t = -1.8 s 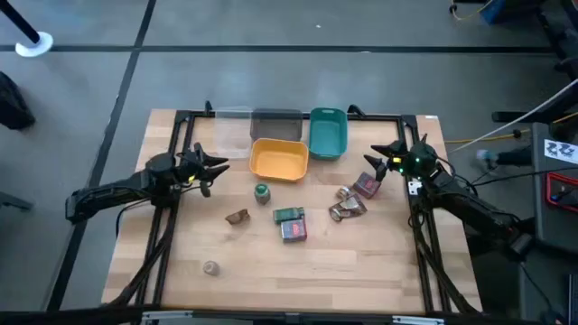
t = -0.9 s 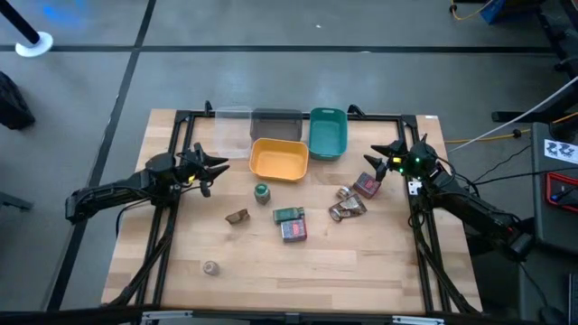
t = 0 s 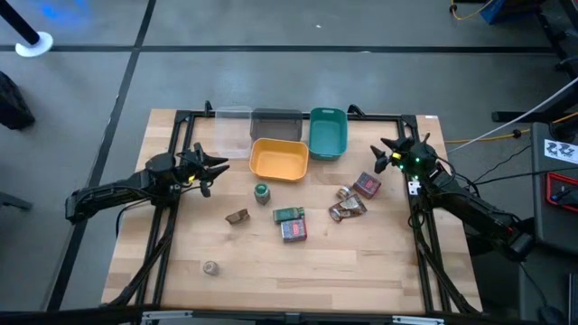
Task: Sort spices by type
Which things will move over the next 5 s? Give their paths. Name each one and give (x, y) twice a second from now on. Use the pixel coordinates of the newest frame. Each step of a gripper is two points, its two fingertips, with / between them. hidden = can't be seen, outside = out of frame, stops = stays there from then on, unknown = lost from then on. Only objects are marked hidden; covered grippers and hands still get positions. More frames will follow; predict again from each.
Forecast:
brown spice pouch: (238, 217) (238, 217) (238, 217) (238, 217) (238, 217) (238, 217) (238, 217) (238, 217) (244, 214) (250, 212) (248, 216)
robot's left gripper: (228, 161)/(230, 166) (227, 158)/(228, 163) (228, 168)/(228, 174) (243, 177)/(242, 183) (246, 183)/(245, 189) (238, 201)/(239, 206) (241, 207)/(243, 211) (241, 209)/(243, 214) (241, 212)/(242, 215) (252, 192)/(252, 192) (252, 192)/(252, 192)
robot's right gripper: (372, 146)/(381, 140) (363, 155)/(368, 145) (365, 179)/(362, 168) (360, 189)/(356, 176) stops

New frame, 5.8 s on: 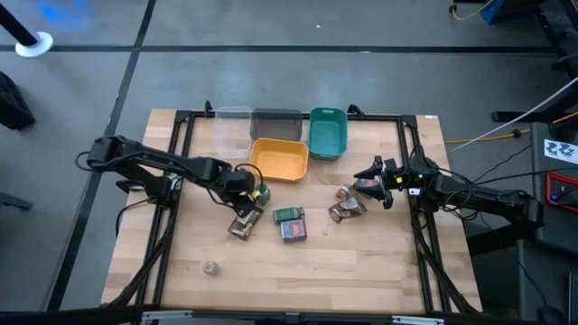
brown spice pouch: (245, 223) (245, 223) (245, 223) (245, 223) (245, 223) (245, 223) (245, 223) (246, 223) (249, 225) hidden (259, 216)
robot's left gripper: (239, 198)/(245, 205) (244, 201)/(248, 209) (246, 200)/(250, 208) (245, 202)/(249, 209) (242, 201)/(247, 209) (237, 197)/(242, 204) (233, 210)/(238, 218) (236, 216)/(243, 223) (245, 225)/(249, 231) (248, 229)/(249, 230) (252, 223)/(252, 223)

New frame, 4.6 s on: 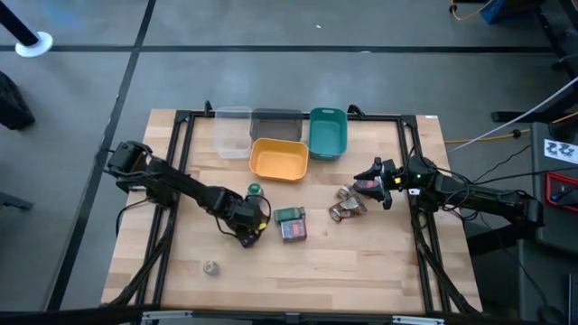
brown spice pouch: hidden (259, 206) (250, 154) (234, 119) stops
robot's left gripper: (247, 229)/(248, 229) (256, 216)/(256, 216) (247, 144)/(247, 144) (230, 119)/(230, 119) (229, 115)/(229, 115) (228, 119)/(230, 119) (227, 116)/(232, 120) (231, 111)/(236, 114) (249, 134)/(252, 138) (251, 178)/(253, 187) (246, 186)/(248, 198)

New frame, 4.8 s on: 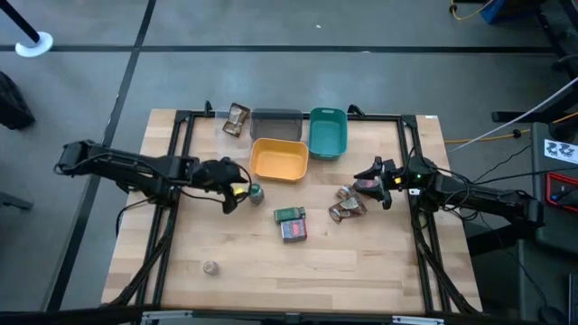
spice jar with green lid: (256, 193) (257, 193) (258, 192) (259, 191) (263, 189) (269, 189) (272, 187) (278, 181) (269, 159) (260, 152) (261, 153)
robot's left gripper: (248, 183)/(250, 194) (246, 189)/(249, 201) (255, 185)/(258, 197) (257, 181)/(261, 193) (264, 181)/(268, 194) (269, 182)/(272, 192) (272, 181)/(275, 191) (277, 173)/(280, 183) (267, 147)/(273, 156) (259, 145)/(266, 153) (259, 147)/(267, 155)

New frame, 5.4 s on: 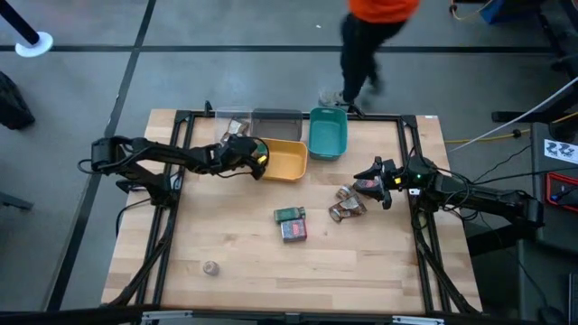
small spice jar with silver lid: (344, 193) (344, 193) (344, 193) (344, 193) (344, 193) (343, 194) (333, 188) (325, 180) (322, 172) (319, 165) (318, 161)
robot's left gripper: (258, 147)/(267, 158) (256, 144)/(265, 155) (253, 140)/(261, 151) (253, 141)/(261, 151) (252, 141)/(261, 152) (252, 141)/(261, 152) (261, 138)/(269, 149) (275, 146)/(280, 159) (309, 150)/(314, 166) stops
robot's right gripper: (356, 190)/(354, 178) (358, 187)/(356, 173) (350, 192)/(349, 179) (348, 193)/(346, 180) (350, 197)/(347, 185) (347, 202)/(343, 189) (338, 196)/(336, 186) (321, 178)/(319, 167) (321, 170)/(320, 159) (321, 167)/(320, 156) (319, 166)/(317, 155)

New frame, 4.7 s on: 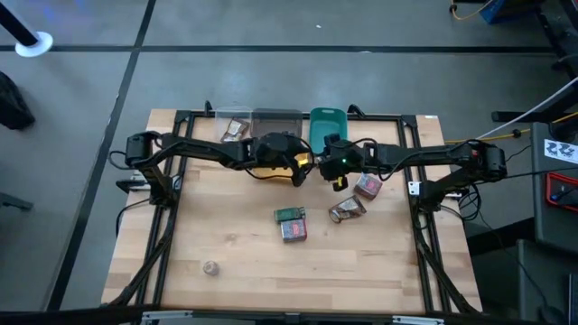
small spice jar with silver lid: (318, 162) (318, 160) (317, 158) (319, 156) (319, 156) (320, 154) (324, 145) (329, 135) (332, 133) stops
robot's left gripper: (310, 151)/(316, 164) (311, 155)/(317, 167) (309, 154)/(316, 165) (307, 151)/(314, 161) (308, 150)/(315, 161) (310, 148)/(317, 159) (309, 139)/(316, 149) (309, 131)/(317, 141) (309, 131)/(317, 141) (309, 131)/(316, 141) (305, 130)/(311, 143)
robot's right gripper: (319, 166)/(317, 155) (318, 165)/(316, 155) (318, 165)/(316, 154) (321, 162)/(319, 152) (321, 162)/(319, 152) (321, 161)/(320, 151) (324, 154)/(323, 145) (331, 139)/(332, 129) (336, 126)/(338, 118) (338, 125)/(339, 120) (338, 114)/(339, 110)

